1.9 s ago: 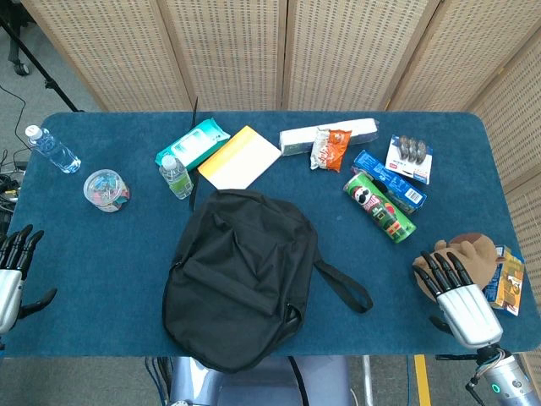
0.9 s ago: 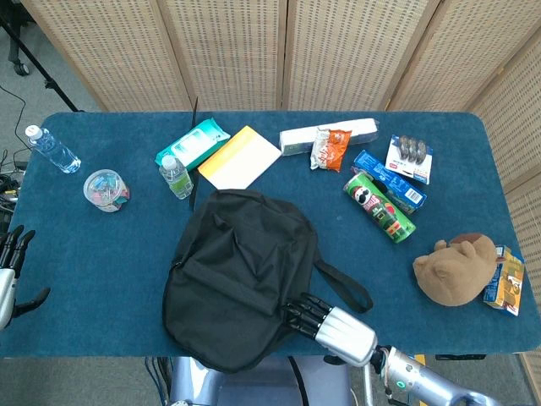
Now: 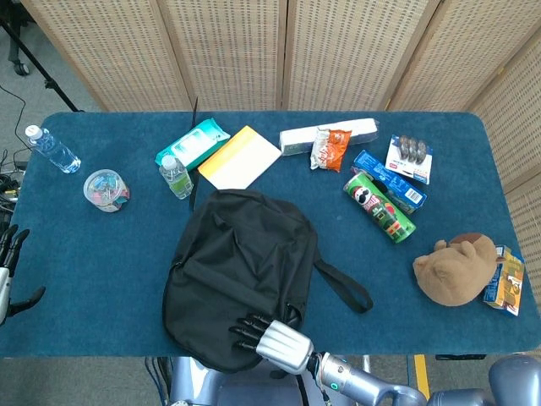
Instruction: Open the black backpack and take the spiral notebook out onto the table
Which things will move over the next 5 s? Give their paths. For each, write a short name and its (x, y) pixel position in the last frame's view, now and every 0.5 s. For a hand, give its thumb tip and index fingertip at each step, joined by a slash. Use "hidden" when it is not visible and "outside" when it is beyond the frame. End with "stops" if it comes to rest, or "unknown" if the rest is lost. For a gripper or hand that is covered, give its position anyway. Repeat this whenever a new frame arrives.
brown spiral notebook: hidden hidden hidden (244, 293) (244, 292) (244, 292) (244, 292) (244, 292) (246, 289) (248, 281) (250, 275)
left robot hand: (45, 288)/(29, 229) (43, 287)/(27, 229) (41, 287)/(25, 229) (58, 290)/(48, 233) (103, 300)/(107, 245) (155, 316)/(176, 268) (206, 327)/(234, 293) (229, 327)/(251, 300) (238, 320)/(261, 299) (242, 315)/(264, 296) (245, 310)/(267, 293)
right robot hand: (271, 375)/(234, 343) (254, 364)/(238, 342) (246, 340)/(239, 327) (256, 310)/(249, 290) (274, 271)/(268, 250) (283, 252)/(279, 232) (286, 248)/(283, 229) (288, 247)/(284, 227) (291, 246)/(286, 226) (294, 244)/(290, 225) (297, 242)/(292, 223)

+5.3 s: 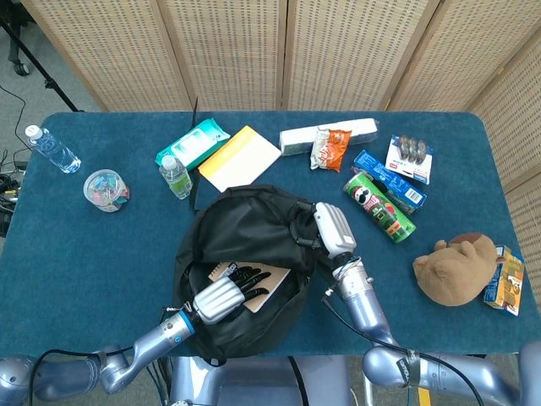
brown spiral notebook: (252, 272) (254, 269) (254, 264) (255, 262) (256, 270) (238, 269) (204, 263) (135, 254) (118, 265) (127, 238) (128, 241)
left robot hand: (247, 307)/(269, 292) (251, 300)/(271, 288) (248, 293)/(263, 285) (239, 289)/(254, 281) (235, 285)/(251, 278) (207, 266)/(222, 257) (164, 246)/(180, 235) (102, 238)/(119, 232) (102, 246)/(113, 233) (111, 229)/(106, 179) (94, 247)/(87, 197)
right robot hand: (298, 240)/(293, 222) (299, 237)/(295, 218) (306, 229)/(302, 212) (308, 233)/(304, 217) (311, 233)/(308, 217) (314, 236)/(311, 219) (316, 239)/(313, 222) (315, 241)/(312, 224) (316, 243)/(313, 226) (317, 250)/(312, 230) (335, 271)/(321, 235)

